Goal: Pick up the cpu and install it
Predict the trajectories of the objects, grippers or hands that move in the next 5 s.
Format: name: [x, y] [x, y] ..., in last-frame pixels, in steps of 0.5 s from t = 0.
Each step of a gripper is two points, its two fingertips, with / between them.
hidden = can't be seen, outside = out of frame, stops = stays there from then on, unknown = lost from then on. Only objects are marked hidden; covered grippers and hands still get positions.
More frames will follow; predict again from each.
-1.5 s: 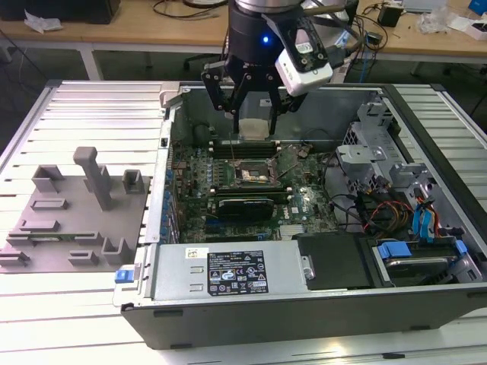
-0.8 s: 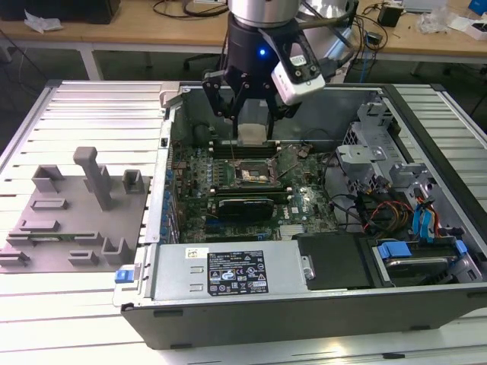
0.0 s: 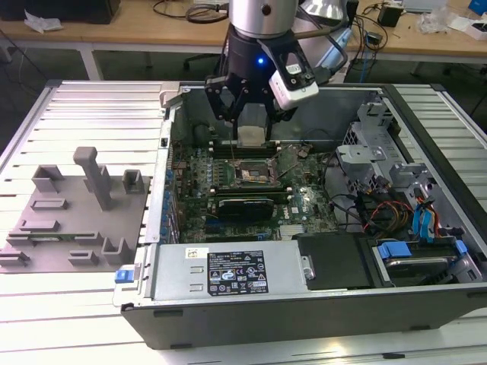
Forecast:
square silver CPU: [251, 136] [252, 137] [254, 138] [255, 140] [256, 142] [255, 146] [254, 150] stops
gripper: [264, 139]/[237, 138] [265, 139]/[238, 139] [266, 141]/[240, 140] [267, 143]/[242, 142] [267, 145]/[242, 144] [266, 149]/[242, 149] [265, 153]/[242, 152] stops

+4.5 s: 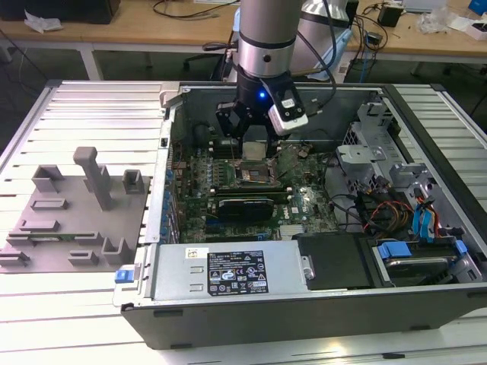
gripper: [265, 154]/[242, 152] [266, 155]/[242, 152] [266, 157]/[244, 151] [266, 158]/[245, 150] [266, 160]/[246, 150] [265, 161]/[247, 150] [265, 162]/[248, 150] [264, 163]/[249, 150] stops

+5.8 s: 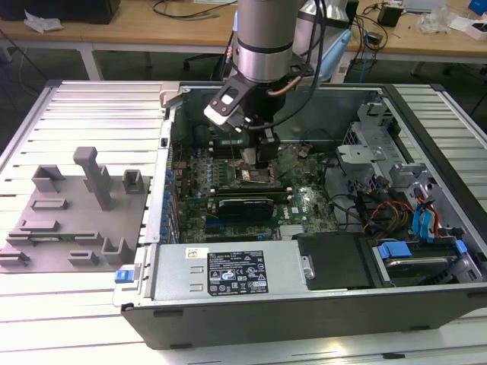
square silver CPU: [254, 155] [255, 157] [255, 158] [255, 159] [256, 161] [255, 163] [255, 165] [254, 166] stops
gripper: [260, 168]/[255, 151] [259, 168]/[255, 151] [259, 169]/[255, 152] [259, 170]/[255, 153] [258, 171]/[255, 154] [258, 174]/[255, 158] [258, 176]/[254, 159] [257, 176]/[254, 160] [257, 177]/[253, 161] stops

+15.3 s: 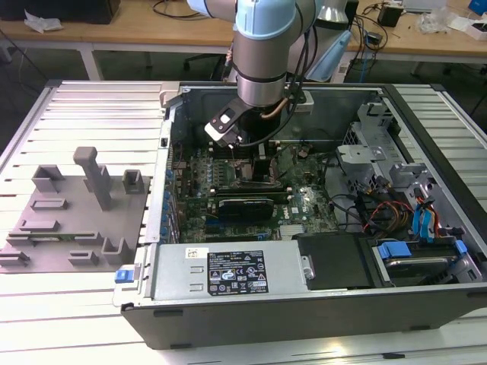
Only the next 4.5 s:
gripper: [257, 181]/[254, 166] [257, 181]/[254, 166] [257, 181]/[254, 166] [257, 181]/[254, 166] [257, 182]/[254, 165] [257, 179]/[255, 161] [257, 178]/[255, 162] [256, 173]/[256, 169] stops

